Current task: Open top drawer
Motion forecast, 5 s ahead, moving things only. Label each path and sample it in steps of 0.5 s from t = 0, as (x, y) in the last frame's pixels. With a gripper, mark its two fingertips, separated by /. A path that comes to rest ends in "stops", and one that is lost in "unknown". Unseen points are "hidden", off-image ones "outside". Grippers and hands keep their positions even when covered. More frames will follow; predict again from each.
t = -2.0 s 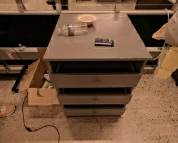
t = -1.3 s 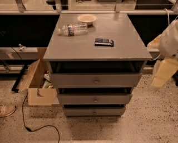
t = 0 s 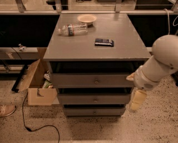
robot gripper: (126, 78)/(132, 111) (122, 76)/(125, 107) (120, 74)/(123, 104) (119, 72)/(122, 101) (117, 70)/(122, 99) (114, 68)/(119, 96) (112, 66)/(117, 93) (111, 71)/(115, 89) (112, 72)/(113, 83) (113, 73)/(114, 83) (113, 74)/(114, 83)

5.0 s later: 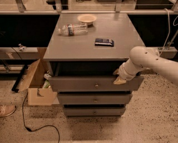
gray top drawer: (96, 78) (96, 78) (96, 78) (96, 78) (96, 78) (96, 79) (97, 81) (97, 82) (97, 83) stops
robot gripper: (113, 74)/(114, 83) (113, 74)/(114, 85) (113, 75)/(116, 90) (113, 69)/(119, 96) (113, 72)/(119, 97) (114, 76)/(118, 95) (115, 80)/(117, 90) (115, 83)/(117, 93) (116, 85)/(118, 94) (116, 85)/(118, 94) (117, 85)/(120, 98)

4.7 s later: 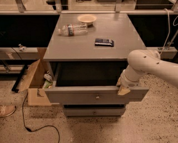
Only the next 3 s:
gray top drawer: (97, 84) (97, 84) (97, 84) (97, 86) (97, 88) stops
robot gripper: (116, 85)/(118, 94) (117, 85)/(120, 100) (117, 85)/(123, 105) (122, 89)/(124, 101) (124, 93)/(126, 103) (127, 92)/(129, 108) (130, 82)/(134, 113)

